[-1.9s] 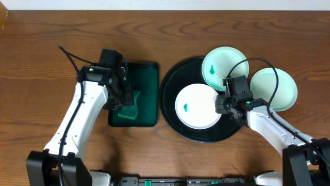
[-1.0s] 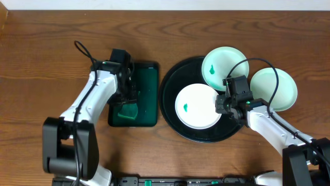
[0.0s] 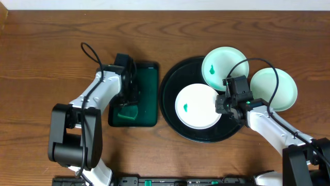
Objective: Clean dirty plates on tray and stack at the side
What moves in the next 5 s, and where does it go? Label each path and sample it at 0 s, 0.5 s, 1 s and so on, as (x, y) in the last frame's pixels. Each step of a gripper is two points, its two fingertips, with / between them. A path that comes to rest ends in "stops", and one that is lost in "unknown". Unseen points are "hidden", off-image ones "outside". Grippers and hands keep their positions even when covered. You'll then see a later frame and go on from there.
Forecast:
green sponge: (129, 104) (128, 105) (127, 102) (126, 99) stops
robot's left gripper: (124, 104)/(133, 103) (128, 104)/(129, 104) (123, 95)/(124, 95) stops
robot's right gripper: (221, 102)/(221, 102) (217, 102)/(225, 102) (221, 103)/(221, 103) (221, 105)/(221, 105) (217, 105)/(226, 106) (215, 104)/(227, 105) (210, 103)/(231, 104) stops

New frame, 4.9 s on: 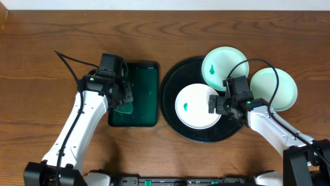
robot's right gripper: (209, 103)/(232, 104) (209, 103)/(232, 104) (209, 103)/(232, 104) (209, 103)/(232, 104) (209, 99)/(231, 100) (208, 101)/(230, 102) (215, 109)/(225, 109) (218, 104)/(222, 104) (218, 102)/(221, 102) stops

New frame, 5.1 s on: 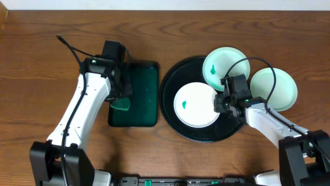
green sponge: (122, 96) (135, 96) (143, 94) (158, 94) (172, 94) (183, 96) (185, 96) (185, 99) (182, 100) (181, 97) (180, 100)
white plate: (197, 105) (196, 104) (196, 104) (196, 104) (195, 104) (195, 103) (194, 103) (194, 103) (191, 103) stops
robot's left gripper: (120, 93)/(121, 93) (133, 92)/(134, 92) (141, 91)/(142, 91) (156, 88)/(157, 88) (175, 91)/(177, 91) (179, 91)/(181, 91) (183, 92)/(184, 92) (181, 96)/(182, 96) (179, 97)/(180, 97) (177, 94)/(178, 94) (177, 98)/(178, 98)

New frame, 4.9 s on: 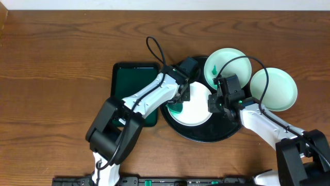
green sponge: (179, 100) (181, 100) (185, 92) (186, 91) (181, 100) (182, 98) (184, 97) (181, 96) (163, 94) (145, 91) (130, 90)
robot's left gripper: (176, 97)/(177, 97) (182, 100)/(183, 100) (194, 98)/(196, 98) (181, 88)/(183, 88) (180, 99)/(182, 99) (194, 106)/(196, 106) (186, 87)/(188, 87) (182, 97)/(184, 97) (194, 106)/(195, 106) (177, 90)/(178, 90) (124, 88)/(125, 87)

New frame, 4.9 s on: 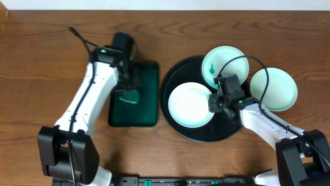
green sponge: (130, 89) (129, 92) (127, 95) stops
white plate: (191, 105) (191, 105) (191, 105) (191, 105) (191, 105) (193, 104) (199, 100) (204, 97) (204, 89) (202, 82) (188, 80)
robot's left gripper: (129, 86)/(131, 86) (122, 92)/(123, 92) (115, 91)/(128, 89) (77, 82)/(95, 72) (74, 83)/(93, 72) stops
robot's right gripper: (213, 100)/(213, 100) (213, 100)/(213, 100) (213, 100)/(213, 100) (210, 102)/(215, 102) (212, 101)/(215, 101) (212, 101)/(212, 101) (215, 101)/(215, 101) (227, 98)/(227, 98) (229, 88)/(229, 88) (227, 82)/(227, 82) (213, 79)/(213, 79)

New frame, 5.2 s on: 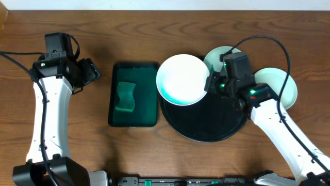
white plate: (183, 80) (171, 82) (154, 78) (145, 75) (136, 67) (132, 65) (132, 61) (133, 60) (133, 60) (134, 54) (147, 65)
robot's right gripper: (207, 79)/(207, 79) (193, 80)/(193, 80) (175, 75)/(175, 75) (168, 67)/(168, 67) (159, 58)/(159, 58) (149, 57)/(149, 57) (148, 55)/(148, 55) (148, 55)/(148, 55) (149, 54)/(149, 54) (158, 51)/(158, 51) (182, 54)/(182, 54)

